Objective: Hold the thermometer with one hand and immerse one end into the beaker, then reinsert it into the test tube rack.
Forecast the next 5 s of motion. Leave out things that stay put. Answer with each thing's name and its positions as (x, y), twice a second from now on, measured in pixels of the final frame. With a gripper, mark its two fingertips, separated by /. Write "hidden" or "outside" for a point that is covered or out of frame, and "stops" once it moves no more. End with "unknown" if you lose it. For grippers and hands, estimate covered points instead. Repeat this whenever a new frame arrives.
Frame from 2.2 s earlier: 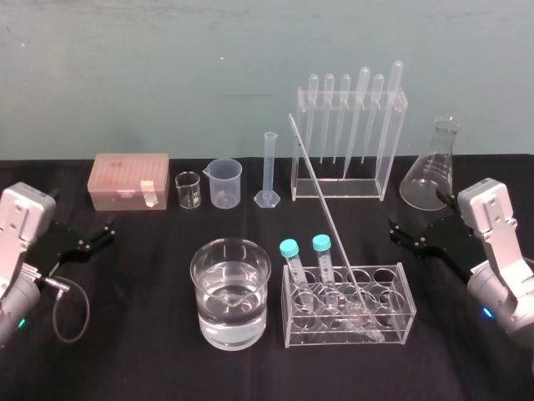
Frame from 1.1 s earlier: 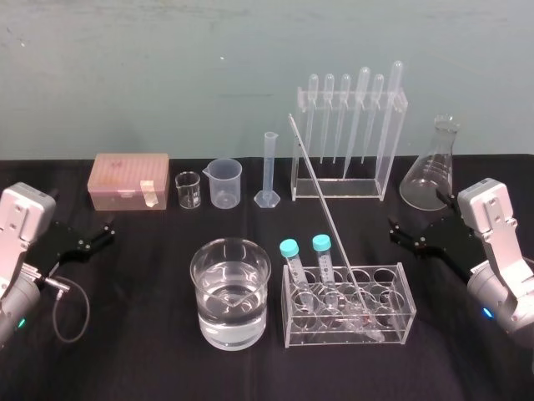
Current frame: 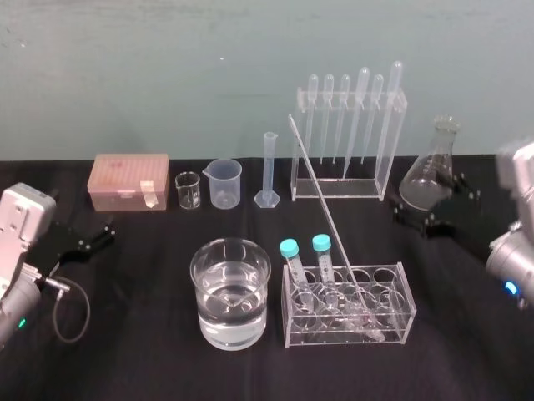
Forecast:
glass thermometer: (331, 221) (331, 221) (331, 221) (331, 221) (331, 221) (331, 221) (331, 221) (335, 200) (356, 164) (369, 102) (295, 78)
robot's right gripper: (385, 197)/(428, 175) (318, 170)/(351, 147) (273, 168)/(305, 145) (268, 174)/(301, 148) (269, 172)/(300, 148) (275, 166)/(293, 152) (287, 160)/(289, 158) (294, 142)/(297, 140) (338, 116)/(341, 114) (360, 23)/(362, 22) outside

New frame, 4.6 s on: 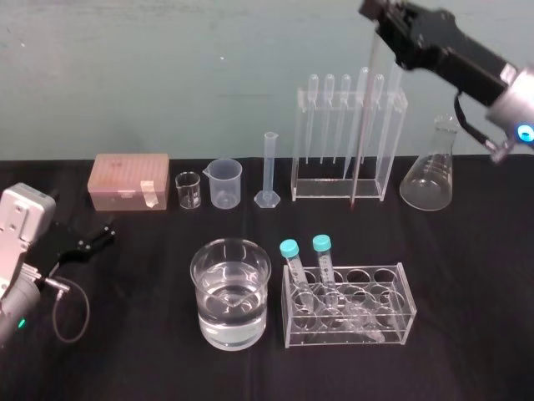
glass thermometer: (369, 82) (276, 77) (223, 140) (219, 197) (224, 211) (225, 213) stops
robot's right gripper: outside outside (185, 75)/(187, 72) (182, 141)/(183, 138) (186, 155)/(187, 152) (187, 159)/(189, 156) (187, 159)/(188, 156) (186, 159)/(188, 156) (187, 161)/(188, 158) stops

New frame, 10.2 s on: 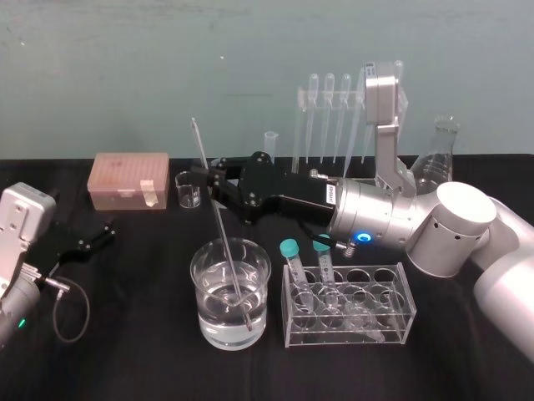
glass thermometer: (221, 224) (222, 224) (221, 223) (221, 213) (250, 100) (335, 25) (412, 85) (390, 122) (367, 159) (362, 176) (357, 193)
robot's right gripper: (182, 172)/(183, 169) (182, 172)/(184, 169) (182, 170)/(183, 167) (182, 163)/(184, 160) (216, 21)/(217, 19) outside (397, 10)/(400, 8) (384, 73)/(386, 71) (350, 95)/(352, 93) (340, 112)/(342, 110) (332, 139)/(334, 137)

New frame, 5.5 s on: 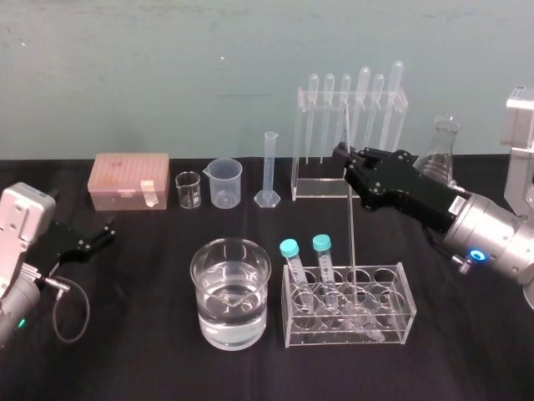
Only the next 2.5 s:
glass thermometer: (351, 211) (343, 215) (335, 219) stops
robot's right gripper: (326, 151)/(329, 149) (324, 154)/(327, 151) (315, 157)/(330, 142) (323, 150)/(355, 125) (398, 168)/(445, 151) unknown

